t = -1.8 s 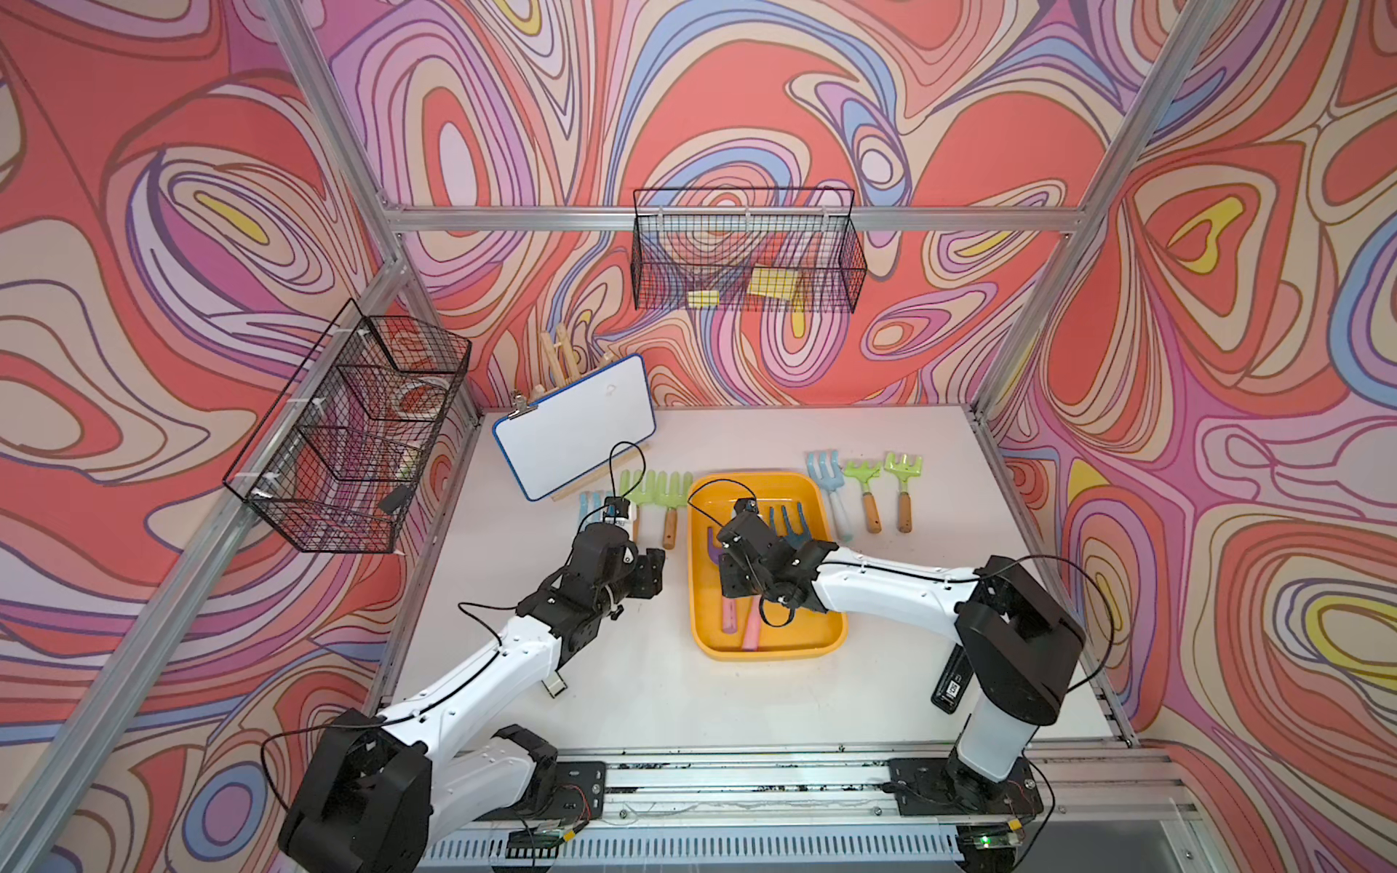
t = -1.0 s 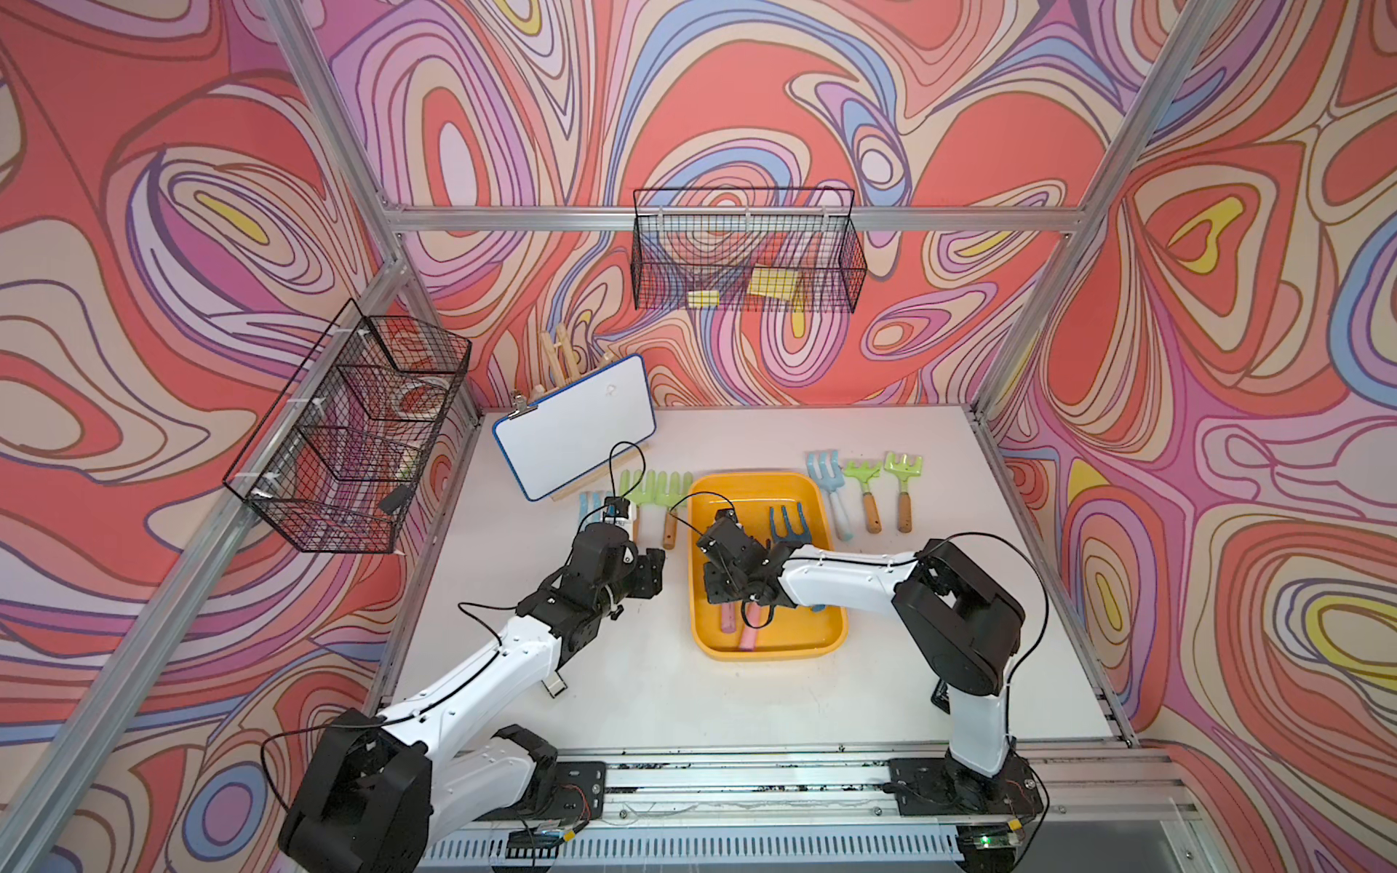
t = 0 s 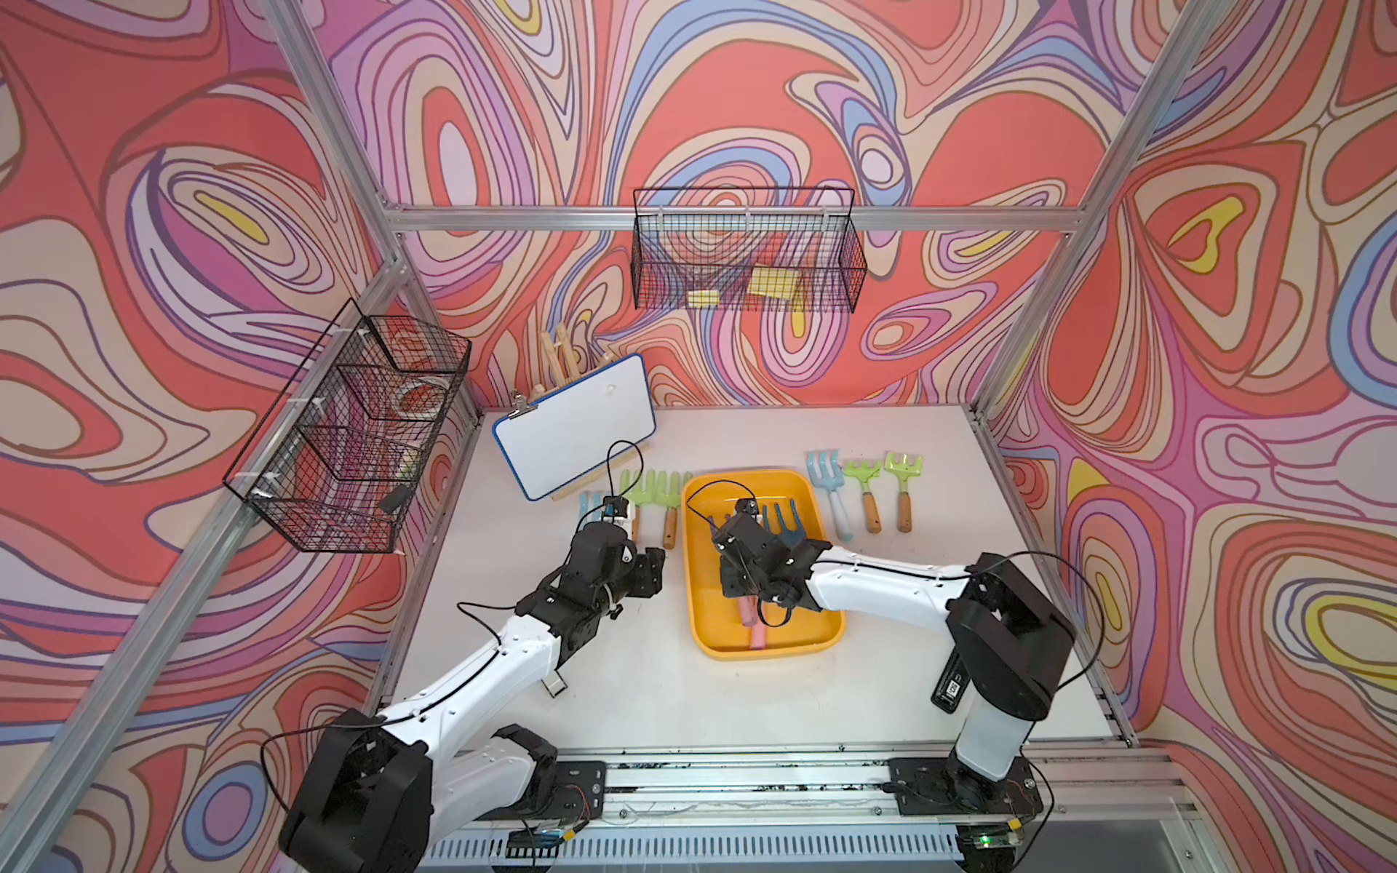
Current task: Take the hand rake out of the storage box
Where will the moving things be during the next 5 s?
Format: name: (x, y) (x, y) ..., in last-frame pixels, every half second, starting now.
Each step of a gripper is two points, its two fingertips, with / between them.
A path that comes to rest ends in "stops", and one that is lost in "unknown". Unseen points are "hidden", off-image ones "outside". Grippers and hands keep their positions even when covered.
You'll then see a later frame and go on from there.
purple hand rake with pink handle: (738, 570) (762, 546) (831, 547) (889, 551) (891, 565) (874, 578) (863, 586) stops
robot's left gripper: (630, 552)/(663, 554) (630, 552)/(663, 553) (629, 552)/(662, 553) (629, 551)/(662, 551) (627, 550)/(659, 549) (626, 551)/(657, 550) (626, 551)/(658, 550) (627, 551)/(657, 550) (627, 551)/(657, 550) (627, 552)/(656, 551) (675, 561)/(705, 566)
robot's right gripper: (731, 569)/(742, 568) (755, 541)/(766, 540) (814, 542)/(826, 541) (888, 548)/(900, 549) (893, 564)/(905, 565) (871, 576)/(882, 577) (860, 590)/(871, 591) (857, 589)/(868, 590) (853, 595)/(868, 596) (849, 578)/(876, 580) (852, 567)/(887, 572)

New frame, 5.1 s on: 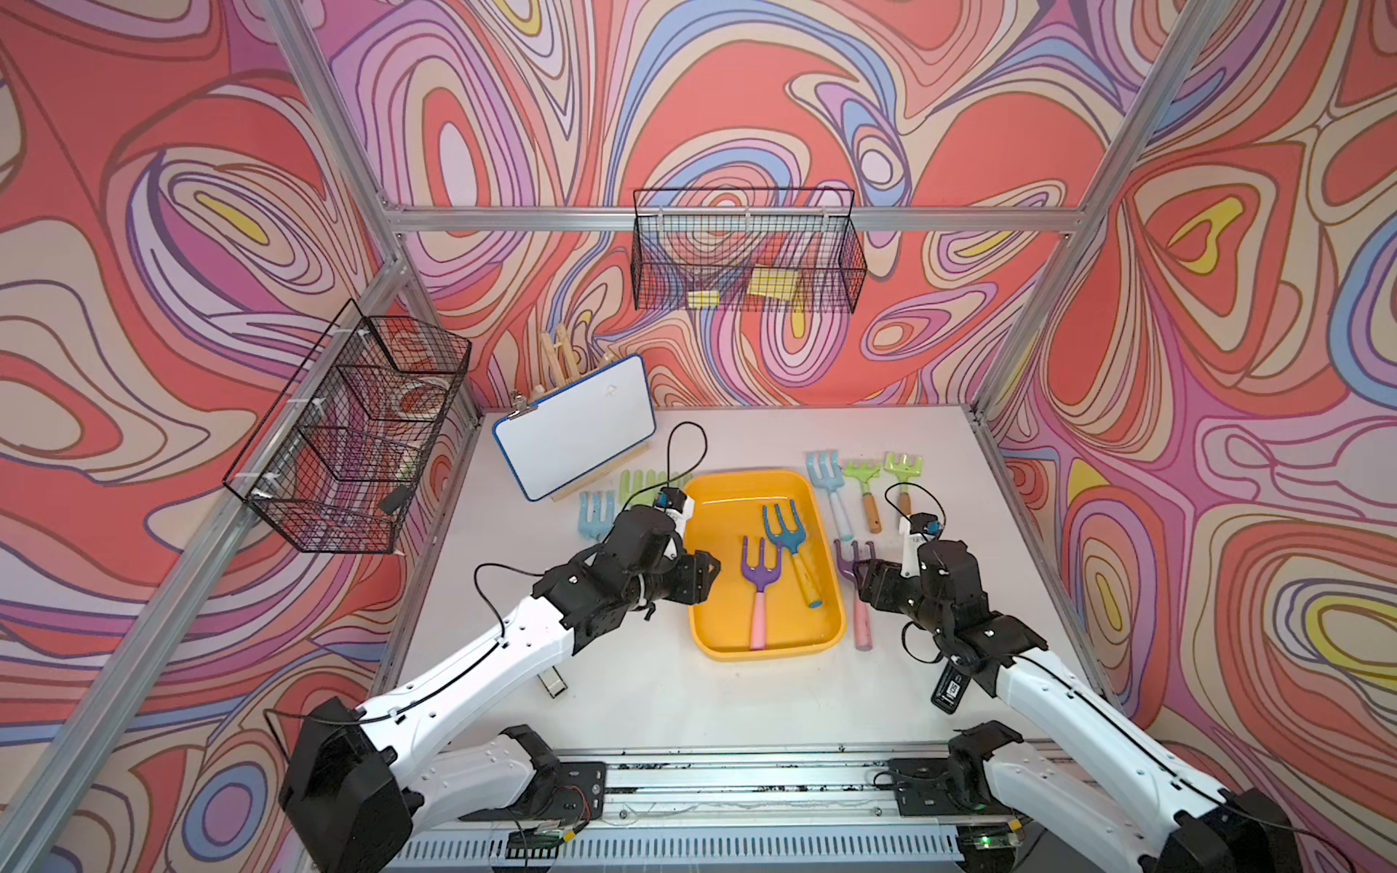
purple hand rake with pink handle: (760, 591) (760, 591) (760, 591) (760, 591) (759, 590) (756, 584) (747, 564) (725, 549) (681, 559) (661, 576) (648, 591)
robot's left gripper: (689, 561)/(720, 566) (732, 582)/(761, 591) (743, 598)/(770, 606) (746, 608)/(772, 616) (752, 606)/(768, 610) (748, 603)/(760, 607) (743, 579)/(756, 583) (717, 559)/(732, 562) (666, 574)/(681, 576) (641, 592)/(655, 593) (635, 606)/(649, 607)

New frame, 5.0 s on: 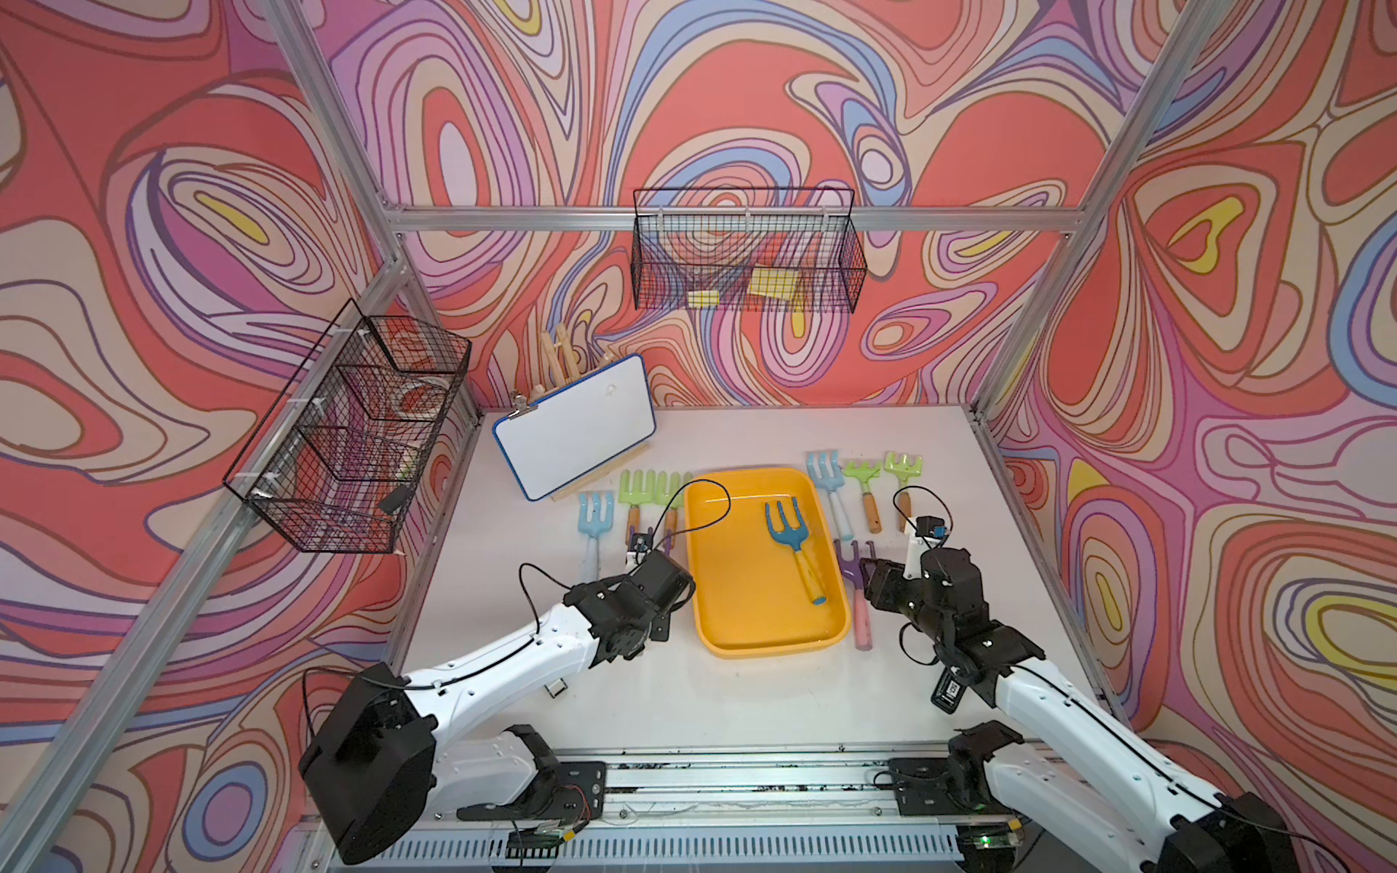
robot's left gripper: (635, 606)/(649, 607) (632, 614)/(645, 614) (629, 619)/(642, 619) (627, 623)/(640, 623) (627, 624)/(639, 625) (619, 622)/(647, 623) (629, 591)/(667, 592) stops
robot's right gripper: (861, 561)/(886, 566) (861, 561)/(886, 566) (861, 562)/(885, 567) (861, 562)/(885, 567) (861, 562)/(885, 567) (859, 562)/(885, 567) (854, 562)/(881, 567) (844, 544)/(872, 546) (823, 527)/(848, 528) (789, 549)/(812, 546) (791, 563)/(814, 557)

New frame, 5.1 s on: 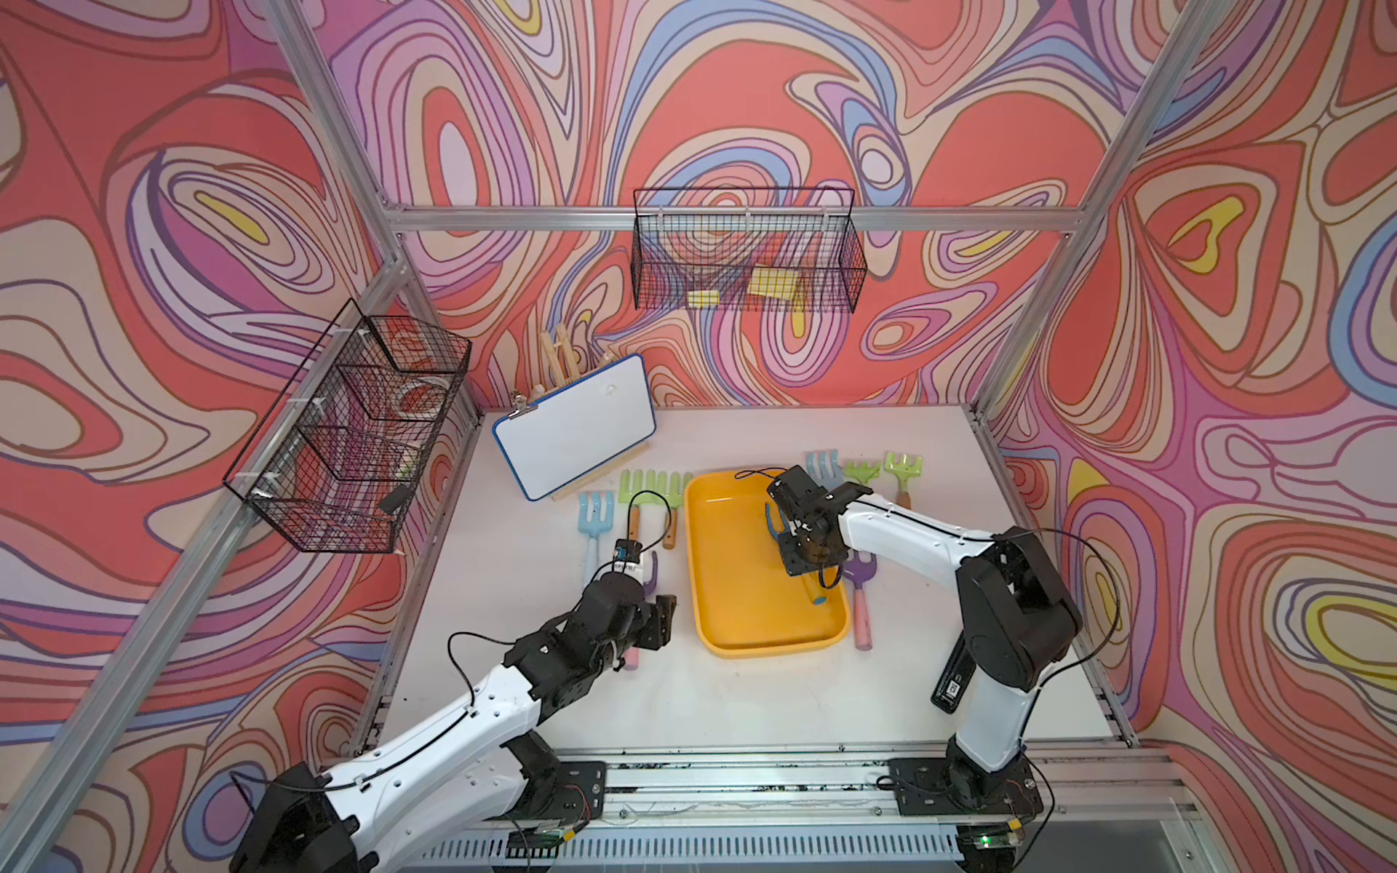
blue hand rake with yellow handle: (799, 550) (799, 550) (790, 552) (785, 533) (809, 532) (850, 542) (888, 554) (893, 565) (893, 567) stops
robot's right gripper: (792, 564)/(815, 558) (794, 574)/(812, 569) (788, 575)/(801, 572) (782, 570)/(794, 567) (803, 542)/(816, 540) (855, 569)/(869, 567) (890, 573)/(904, 573) (895, 586)/(909, 586) (893, 589)/(907, 589) (901, 590)/(915, 590) (893, 598)/(907, 598)

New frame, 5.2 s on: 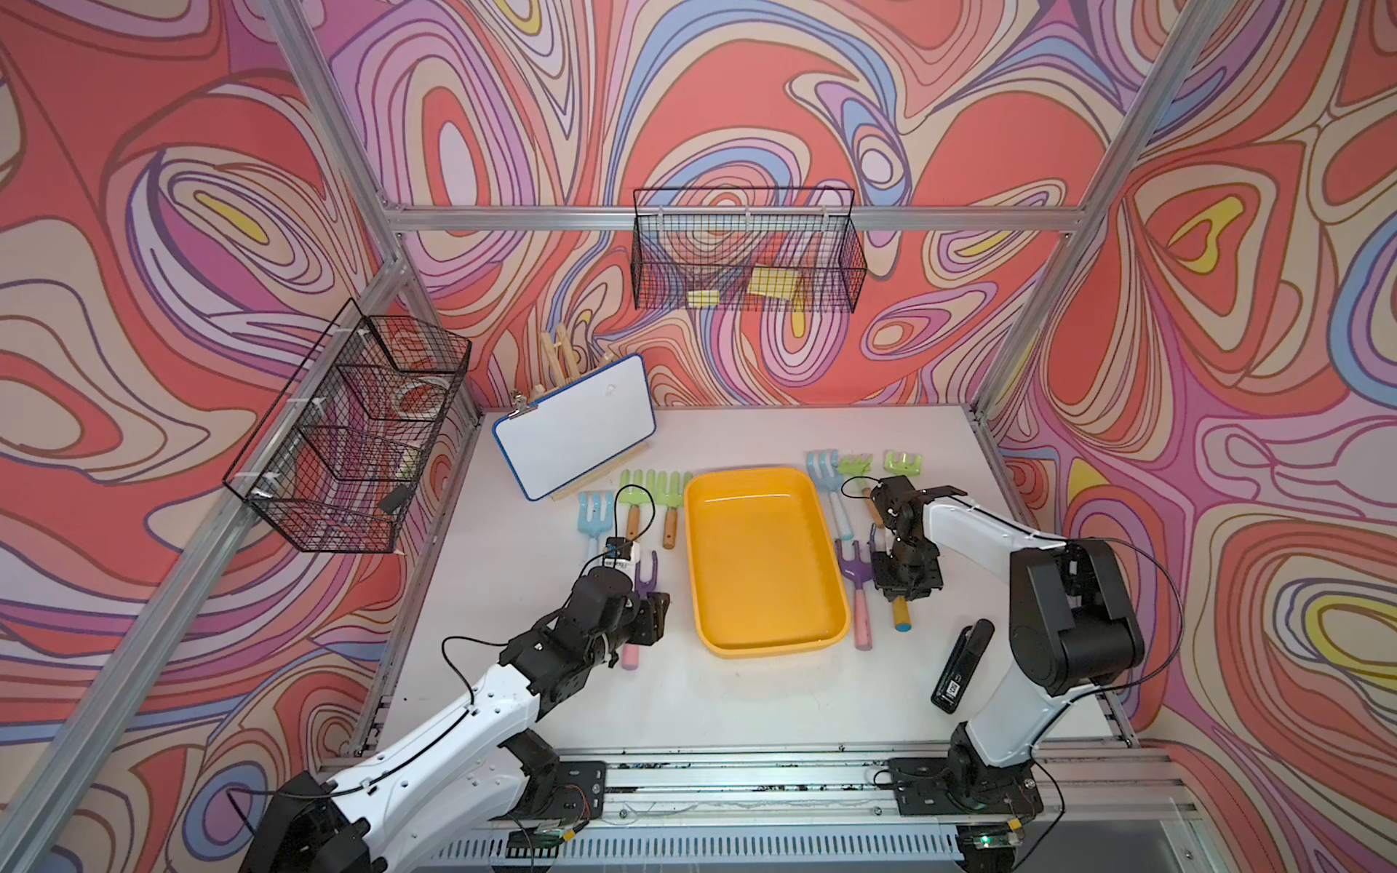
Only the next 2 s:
robot's left gripper: (637, 595)/(668, 598) (637, 595)/(667, 598) (579, 549)/(628, 551) (545, 553)/(594, 554) (534, 542)/(588, 541)
robot's right gripper: (890, 599)/(906, 599) (884, 596)/(912, 596) (884, 507)/(942, 508) (879, 509)/(933, 506) (895, 511)/(946, 518)

